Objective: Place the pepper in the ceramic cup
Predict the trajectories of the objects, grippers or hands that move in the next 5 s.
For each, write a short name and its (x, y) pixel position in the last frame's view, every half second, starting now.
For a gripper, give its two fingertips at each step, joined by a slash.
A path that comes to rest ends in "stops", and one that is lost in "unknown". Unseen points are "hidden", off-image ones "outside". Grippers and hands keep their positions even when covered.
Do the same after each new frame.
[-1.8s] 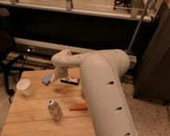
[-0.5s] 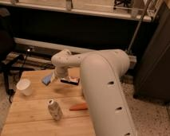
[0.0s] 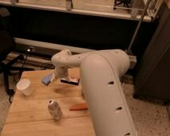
robot's right gripper: (52, 82)/(68, 80) (52, 82)/(68, 80) (57, 82)/(72, 75) (65, 77)/(78, 67) (64, 77)/(77, 67) (64, 77)/(77, 67) (64, 86)/(78, 75) (68, 94)/(81, 82) (69, 105)/(80, 91) (70, 109)/(79, 94) (72, 114)/(80, 98)

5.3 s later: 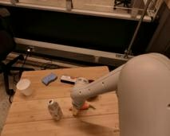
orange carrot-shaped pepper: (81, 107) (81, 107) (81, 106) (79, 99) (70, 82) (52, 74) (37, 71) (24, 69) (19, 73) (18, 75) (17, 75)
robot's right gripper: (73, 112)/(79, 100) (75, 110)/(79, 101) (74, 106)/(77, 101) (73, 99)/(74, 98) (65, 76)/(66, 75) (48, 70)/(49, 69) (31, 68)/(31, 67) (19, 66)/(20, 65) (13, 71)/(14, 70) (12, 72)/(13, 71) (10, 73)/(10, 72)

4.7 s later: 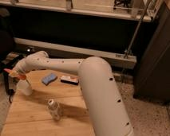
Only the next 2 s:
robot's right gripper: (12, 72)/(12, 71) (9, 73)/(9, 72) (10, 73)/(10, 72) (9, 78)/(13, 71) (10, 81)/(17, 66)

